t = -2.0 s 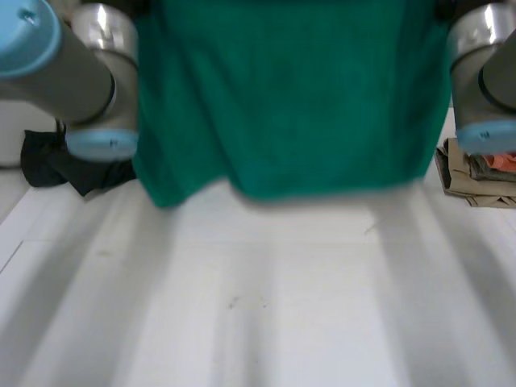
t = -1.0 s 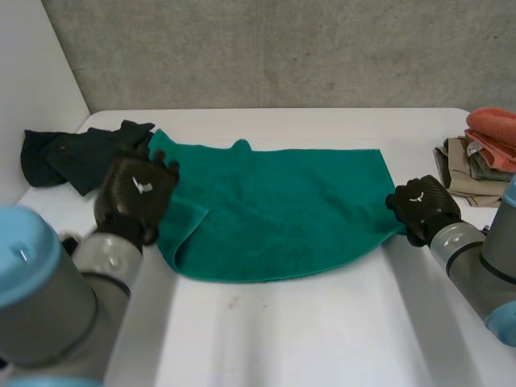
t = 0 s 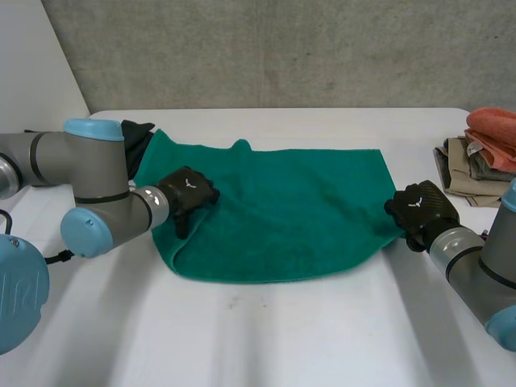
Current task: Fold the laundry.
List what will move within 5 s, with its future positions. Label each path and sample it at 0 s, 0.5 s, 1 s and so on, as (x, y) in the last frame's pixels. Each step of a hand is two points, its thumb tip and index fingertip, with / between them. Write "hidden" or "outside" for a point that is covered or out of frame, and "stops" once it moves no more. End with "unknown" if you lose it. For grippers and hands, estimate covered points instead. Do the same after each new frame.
green towel: (270, 210) (270, 208) (289, 220) (306, 250) (309, 240) (310, 235) (310, 234) (310, 233) (308, 241) (299, 251) (269, 255)
left robot hand: (183, 235)/(217, 196) (179, 213)/(200, 188) (68, 227)/(85, 198) (133, 226)/(149, 193) (165, 206)/(184, 154) (168, 218)/(191, 152) (157, 228)/(180, 157) (149, 223)/(171, 152) (171, 224)/(195, 148) (192, 221)/(215, 140) (194, 212)/(210, 131)
right robot hand: (406, 237)/(388, 208) (410, 233)/(393, 204) (493, 214)/(474, 191) (461, 234)/(446, 219) (458, 211)/(436, 165) (467, 249)/(442, 190) (406, 256)/(383, 211) (293, 214)/(273, 193) (332, 230)/(313, 206) (367, 256)/(344, 217) (274, 261)/(237, 194)

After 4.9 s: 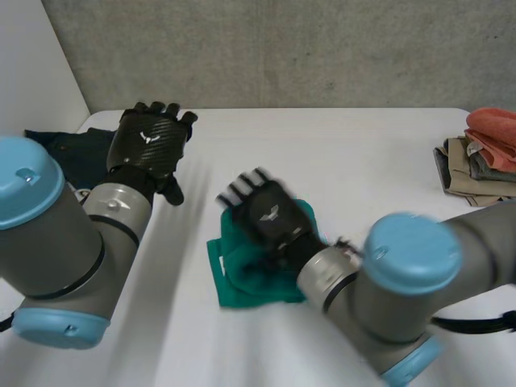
green towel: (269, 255) (269, 255) (268, 260) (264, 260) (260, 247) (321, 208) (426, 157) (507, 118) stops
left robot hand: (177, 201)/(193, 116) (261, 258)/(277, 191) (227, 281)/(244, 208) (243, 242)/(273, 165) (250, 227)/(285, 146) (263, 218)/(301, 130) (285, 202)/(329, 105) (302, 190)/(352, 85) (315, 183)/(374, 64) (127, 100)/(131, 10) (95, 173)/(106, 141)
right robot hand: (262, 264)/(220, 198) (323, 247)/(306, 180) (317, 269)/(292, 205) (287, 300)/(256, 239) (270, 284)/(246, 239) outside outside outside outside (469, 108)/(464, 6) (392, 258)/(360, 188)

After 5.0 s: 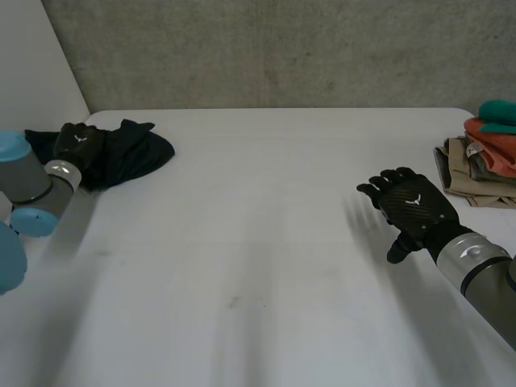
dark navy shorts: (98, 156) (131, 152) (226, 226) (228, 225) (243, 218) (303, 206) (331, 256) (327, 253) (309, 235) (291, 216) (277, 208)
left robot hand: (95, 173)/(106, 141) (147, 105)/(157, 77) (240, 222)/(273, 146) (192, 226)/(212, 175) (187, 210)/(199, 176) (316, 137)/(336, 81) (262, 177)/(302, 75) (189, 268)/(216, 197) (221, 244)/(240, 182) (253, 220)/(264, 166) (231, 202)/(240, 132)
right robot hand: (392, 258)/(360, 188) (399, 253)/(370, 182) (401, 255)/(373, 184) (401, 255)/(373, 184) (405, 246)/(378, 173) (428, 205)/(410, 125) (435, 208)/(420, 127) (344, 278)/(315, 198) (352, 234)/(325, 159) (360, 191)/(335, 121) (359, 199)/(328, 124)

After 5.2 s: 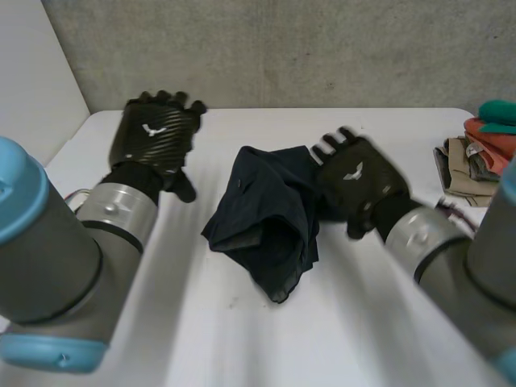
dark navy shorts: (274, 211) (274, 211) (277, 205) (275, 191) (290, 104) (290, 123) (278, 109) (292, 211) (297, 253) (302, 239) (300, 222)
left robot hand: (189, 198)/(202, 106) (153, 226)/(166, 153) (165, 236)/(177, 172) (187, 223)/(197, 190) (124, 70)/(131, 42) (159, 36)/(161, 10) (173, 101)/(181, 65) (198, 273)/(207, 241) (211, 304)/(220, 276) (219, 242)/(235, 209) (203, 192)/(219, 158)
right robot hand: (353, 234)/(314, 150) (262, 294)/(245, 270) (256, 198)/(245, 167) (333, 96)/(312, 63) (475, 17)/(459, 2) (411, 40)/(398, 10) (395, 101)/(379, 66) (391, 244)/(377, 214) (417, 278)/(396, 246) (422, 242)/(397, 202) (426, 191)/(403, 156)

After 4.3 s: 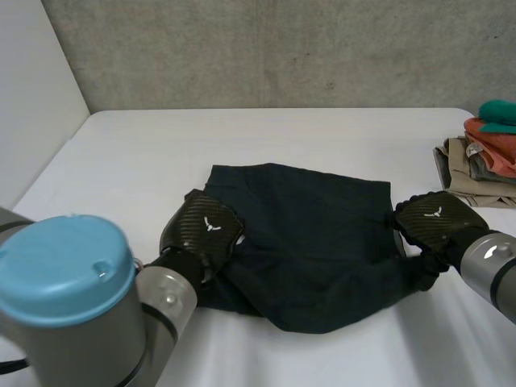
dark navy shorts: (302, 246) (301, 229) (299, 211) (293, 176) (264, 70) (270, 159) (281, 237) (288, 225) (294, 213) (294, 213) (343, 226)
left robot hand: (226, 262)/(241, 230) (210, 212)/(225, 179) (193, 162)/(209, 128) (177, 107)/(190, 75) (157, 28)/(163, 12) (175, 187)/(182, 164) (201, 290)/(210, 255) (225, 217)/(235, 178) (248, 145)/(260, 101) (221, 187)/(242, 119) (216, 200)/(233, 117)
right robot hand: (421, 262)/(395, 221) (425, 212)/(401, 174) (428, 161)/(406, 128) (422, 109)/(402, 78) (376, 48)/(363, 18) (367, 186)/(352, 157) (367, 277)/(352, 247) (368, 225)/(354, 188) (369, 173)/(356, 129) (399, 234)/(385, 203) (464, 211)/(447, 184)

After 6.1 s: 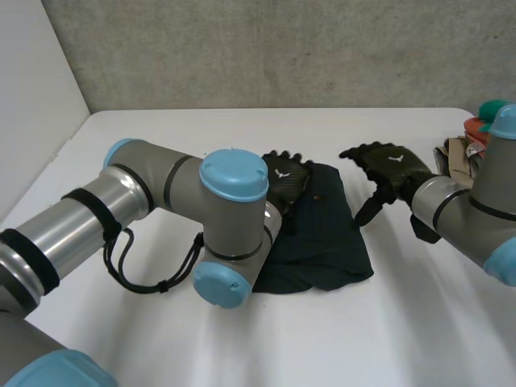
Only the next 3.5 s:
green towel: (507, 118) (507, 118) (507, 118) (507, 118) (507, 118) (507, 118) (507, 118) (503, 133)
dark navy shorts: (306, 232) (301, 235) (299, 235) (294, 232) (289, 210) (336, 115) (508, 34) (503, 105)
left robot hand: (291, 232)/(310, 164) (272, 234)/(281, 185) (264, 228)/(304, 146) (268, 230)/(313, 143) (297, 234)/(352, 135) (285, 210)/(351, 100) (287, 214)/(356, 102) (289, 217)/(359, 104)
right robot hand: (358, 223)/(341, 155) (350, 242)/(329, 185) (324, 293)/(300, 219) (316, 276)/(289, 214) (310, 238)/(292, 200) (363, 93)/(343, 60) outside outside

